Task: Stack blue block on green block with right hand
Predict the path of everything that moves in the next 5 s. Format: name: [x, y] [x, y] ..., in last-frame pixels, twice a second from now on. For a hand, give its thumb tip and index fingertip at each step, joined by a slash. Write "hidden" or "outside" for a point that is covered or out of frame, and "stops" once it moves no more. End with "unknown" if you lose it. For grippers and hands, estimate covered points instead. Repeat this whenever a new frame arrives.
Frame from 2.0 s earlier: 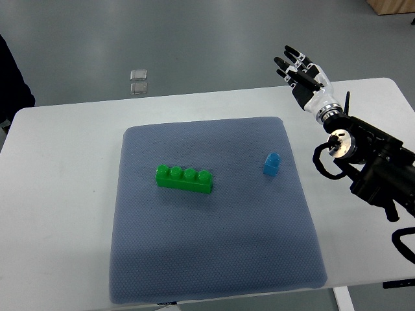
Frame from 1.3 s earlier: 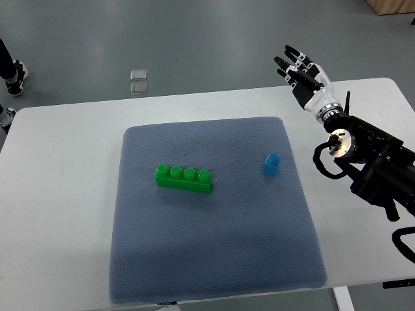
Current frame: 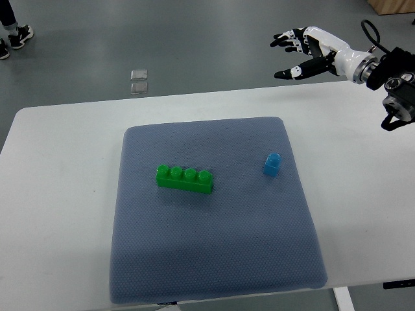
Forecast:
black and white robot hand: [275, 76]/[271, 45] [278, 145]/[255, 126] [287, 157]/[263, 143] [283, 165]/[259, 151] [282, 168]/[258, 154] [281, 170]/[256, 156] [279, 172]/[254, 160] [280, 172]/[255, 161] [278, 172]/[256, 162] [276, 169]/[257, 162] [274, 168]/[257, 163]

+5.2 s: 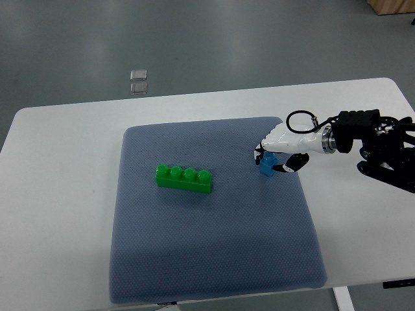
small blue block: [268, 165] [266, 155] [211, 152] [189, 156] [187, 168] [187, 170] stops
black and white robot hand: [273, 168]/[257, 164] [271, 159]/[255, 156] [217, 154]/[199, 154] [196, 158]/[177, 158] [193, 170]/[175, 170] [193, 173]/[175, 172] [194, 174]/[175, 173] [194, 176]/[176, 175] [199, 168]/[179, 165] [211, 148]/[188, 139] [223, 128]/[197, 114]

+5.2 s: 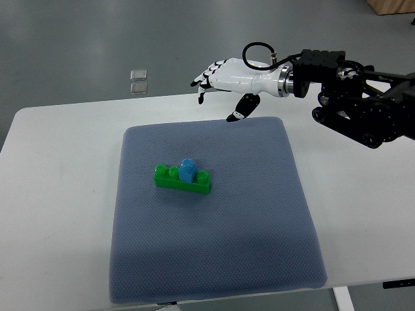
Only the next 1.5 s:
black and white robot hand: [228, 120]/[200, 104] [250, 101]/[231, 82] [272, 82]/[262, 60] [285, 71]/[280, 47]

